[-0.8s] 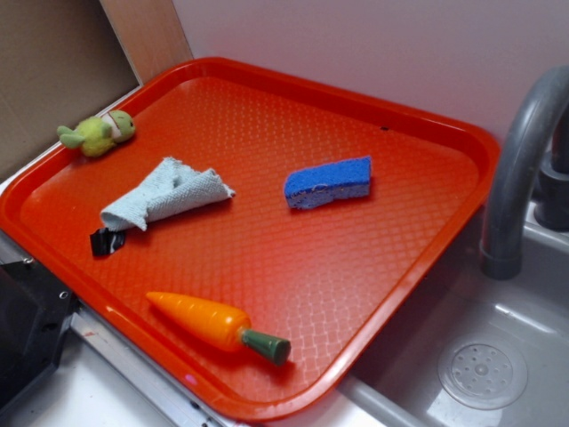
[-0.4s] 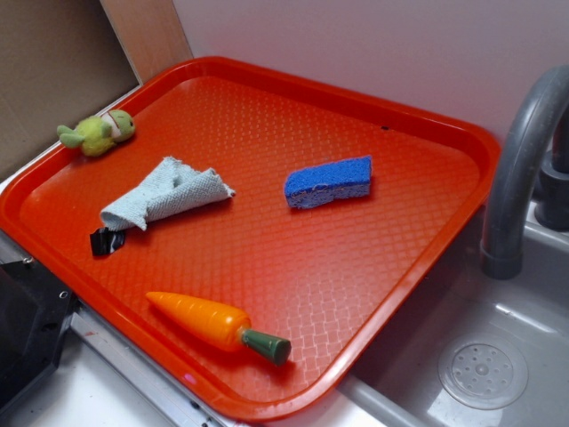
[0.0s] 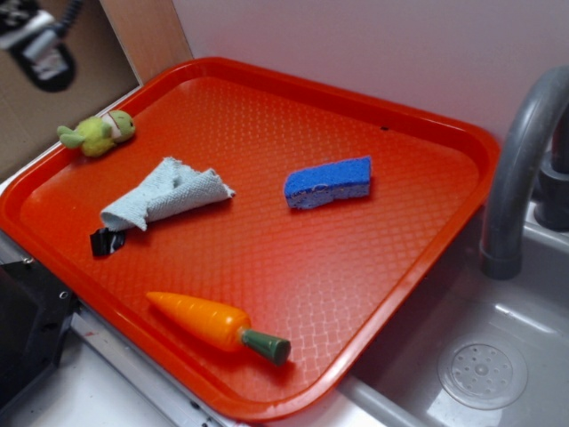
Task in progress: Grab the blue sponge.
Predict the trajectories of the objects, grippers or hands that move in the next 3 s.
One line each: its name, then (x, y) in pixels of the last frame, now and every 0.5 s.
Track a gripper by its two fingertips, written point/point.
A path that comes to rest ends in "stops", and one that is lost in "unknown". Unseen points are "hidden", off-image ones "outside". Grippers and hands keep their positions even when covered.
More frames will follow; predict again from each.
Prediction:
blue sponge: (328, 182) (328, 182) (328, 182) (328, 182) (328, 182) (296, 151) (277, 132)
black robot gripper: (57, 84)/(0, 11) (168, 121)/(106, 45) (278, 158)/(212, 80) (306, 198)/(254, 124) (324, 229)/(281, 157) (303, 192)/(268, 137) (290, 171)/(260, 125)

